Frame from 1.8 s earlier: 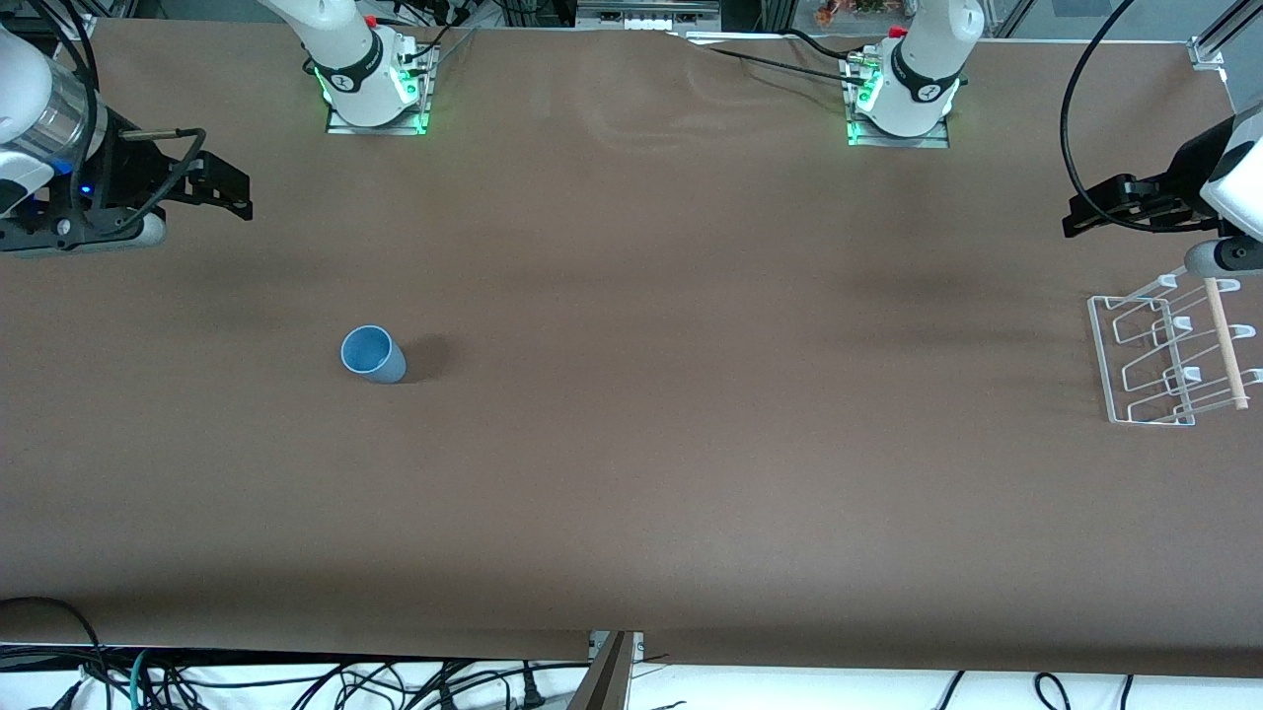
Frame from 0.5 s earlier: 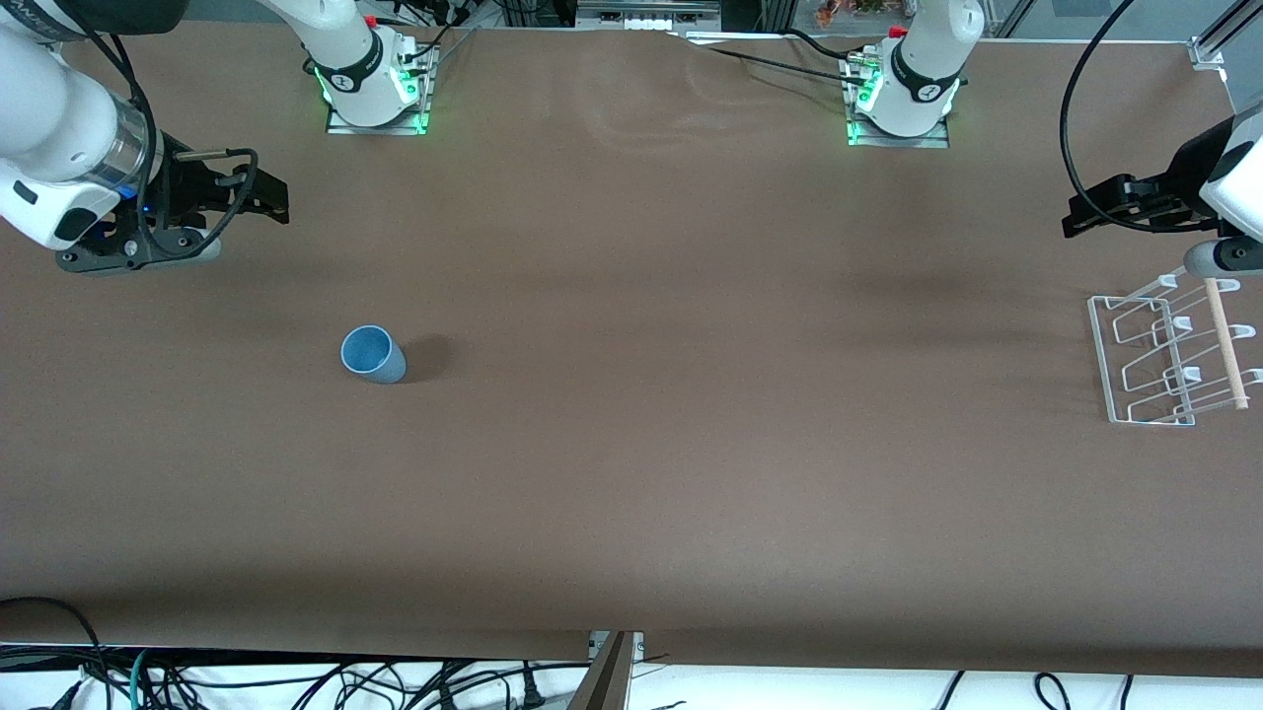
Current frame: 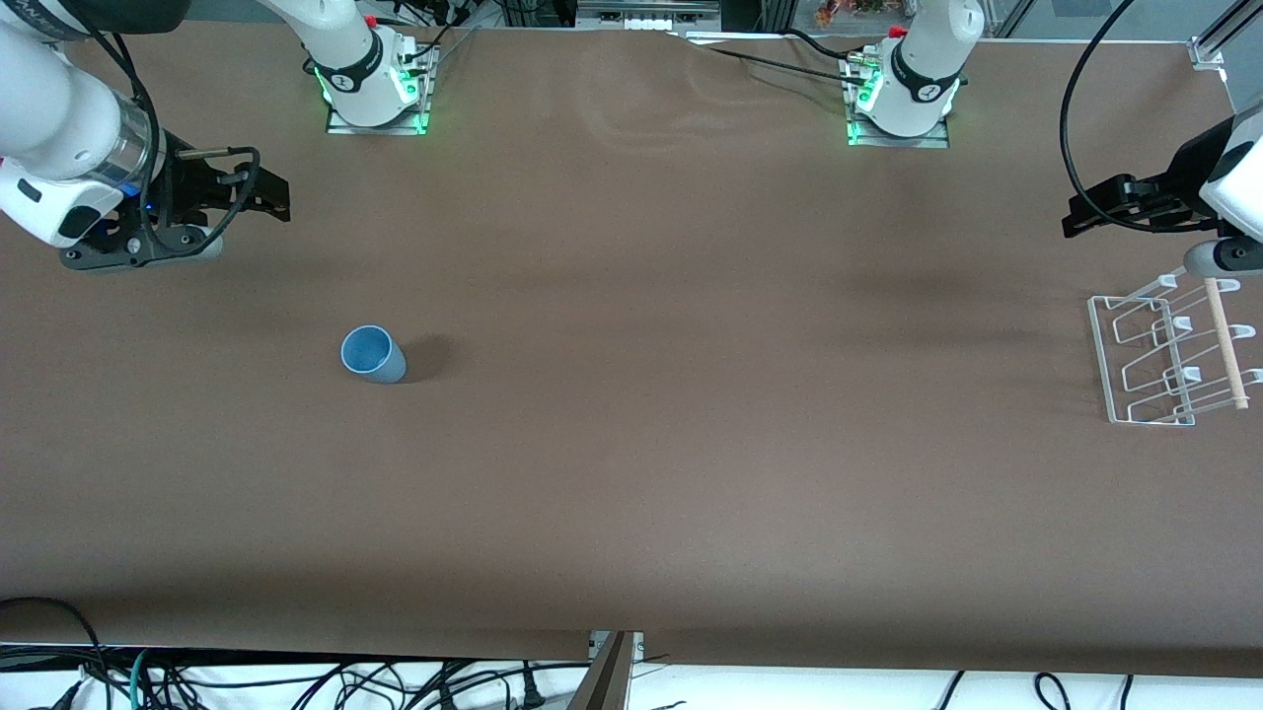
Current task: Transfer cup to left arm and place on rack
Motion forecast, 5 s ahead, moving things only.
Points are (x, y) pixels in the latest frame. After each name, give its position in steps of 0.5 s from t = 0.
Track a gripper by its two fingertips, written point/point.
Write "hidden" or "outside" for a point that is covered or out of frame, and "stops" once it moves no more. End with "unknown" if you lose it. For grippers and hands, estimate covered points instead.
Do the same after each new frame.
robot's right gripper: (208, 224)/(284, 214) (226, 225)/(299, 214) (209, 227)/(285, 217) (198, 234)/(274, 224) (187, 244)/(264, 234) (173, 237)/(251, 228) (172, 237)/(250, 227) (189, 255)/(264, 245) (269, 338)/(333, 329) (304, 350)/(361, 342) (317, 348)/(371, 340)

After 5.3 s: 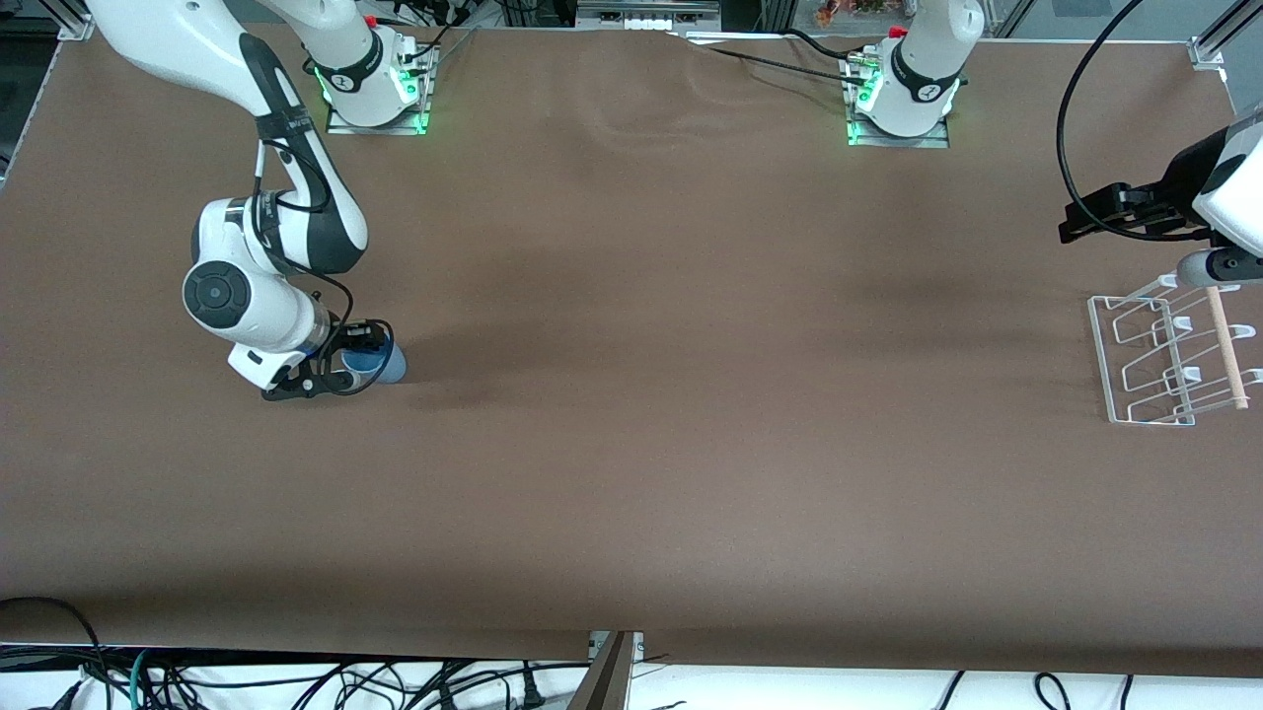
blue cup: (373, 355) (375, 351) (386, 336) (455, 295) (562, 275) (671, 256) (730, 264) (756, 290) (754, 286) (751, 285) (766, 281)
robot's left gripper: (1063, 233)/(1141, 229) (1057, 235)/(1134, 231) (1031, 230)/(1103, 247) (980, 234)/(1026, 288) (911, 250)/(940, 316) (852, 264)/(859, 334) (824, 258)/(817, 327) (781, 252)/(775, 318) (773, 256)/(773, 318) (767, 267)/(769, 315) (767, 260)/(770, 307)
robot's right gripper: (328, 352)/(372, 345) (351, 351)/(364, 350) (365, 339)/(367, 339) (432, 289)/(435, 289) (563, 234)/(565, 236) (691, 220)/(693, 222) (730, 239)/(731, 242) (757, 257)/(757, 261) (758, 255)/(758, 258) (756, 254)/(756, 258) (745, 245)/(747, 296)

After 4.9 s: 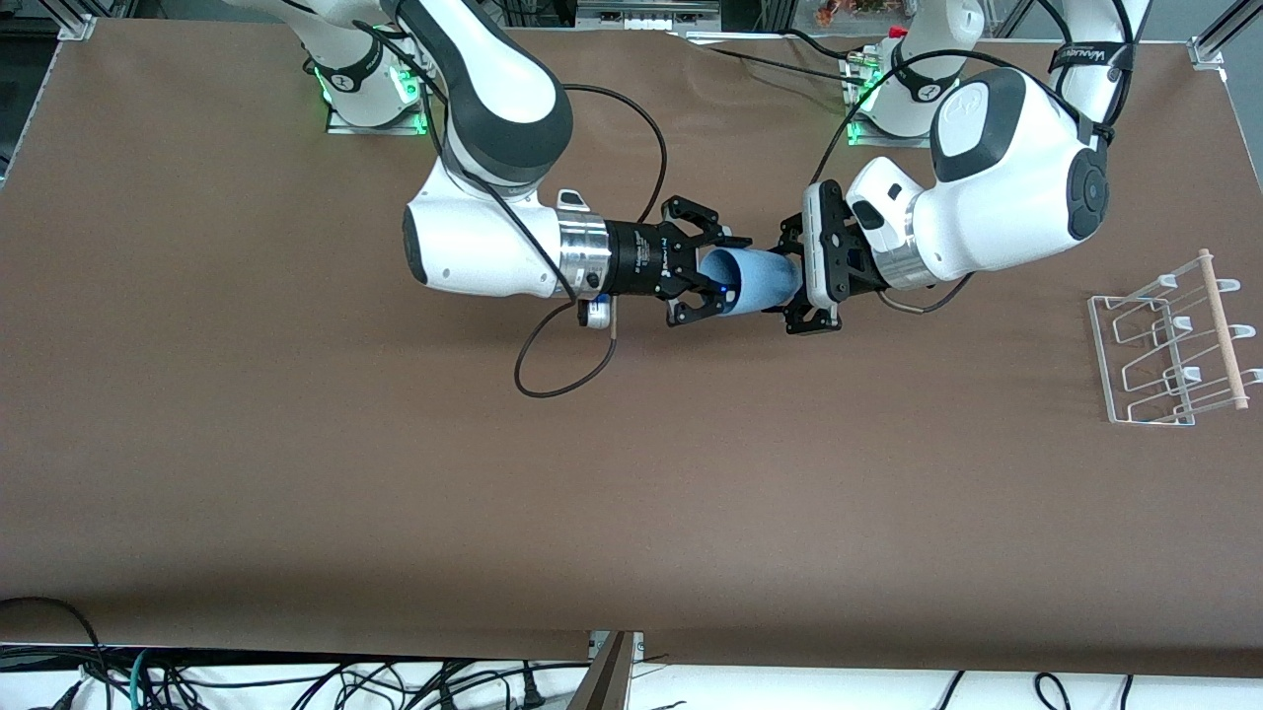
blue cup: (748, 280) (833, 284) hidden hidden hidden hidden hidden (1212, 291) (1202, 288) (1192, 284) (1162, 289)
robot's left gripper: (762, 261)/(765, 309) (848, 259)/(851, 306) (1037, 277)/(1048, 322) (1199, 276)/(1218, 322) outside outside outside outside/(1251, 313) outside/(1255, 304) (1246, 263)/(1231, 303) (1233, 262)/(1214, 309)
robot's right gripper: (750, 247)/(752, 286) (691, 253)/(697, 331) (543, 218)/(581, 274) (314, 207)/(377, 217) (191, 234)/(266, 226) (167, 264)/(248, 256) (168, 283)/(250, 281) (198, 278)/(276, 279) (208, 277)/(286, 277) (224, 276)/(303, 274) (222, 281)/(302, 279)

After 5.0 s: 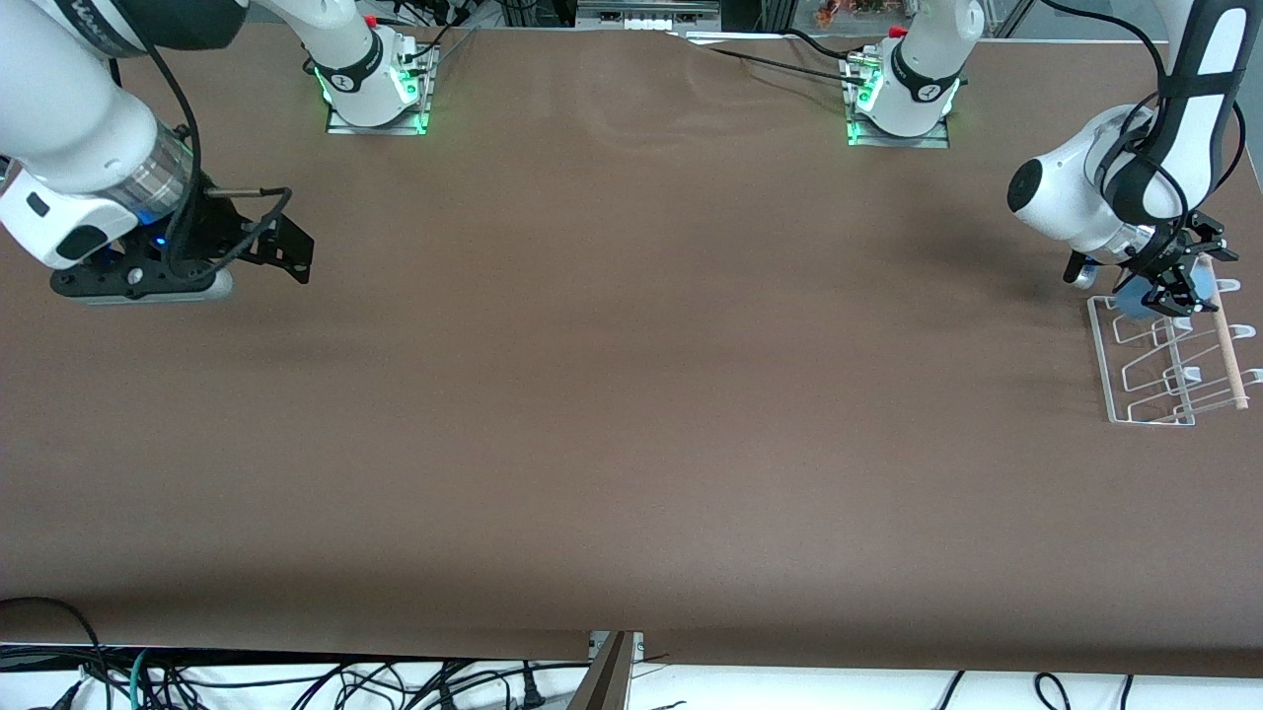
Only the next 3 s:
blue cup: (1164, 288) (1140, 298) stops
robot's left gripper: (1232, 263)/(1215, 308) (1253, 243)/outside (1238, 216)/outside (1109, 221)/(1196, 251) (1045, 240)/(1125, 253) (1059, 255)/(1137, 263) (1055, 255)/(1133, 262)
robot's right gripper: (221, 279)/(302, 277) (214, 289)/(295, 288) (204, 292)/(284, 292) (196, 293)/(273, 295) (181, 294)/(257, 298) stops

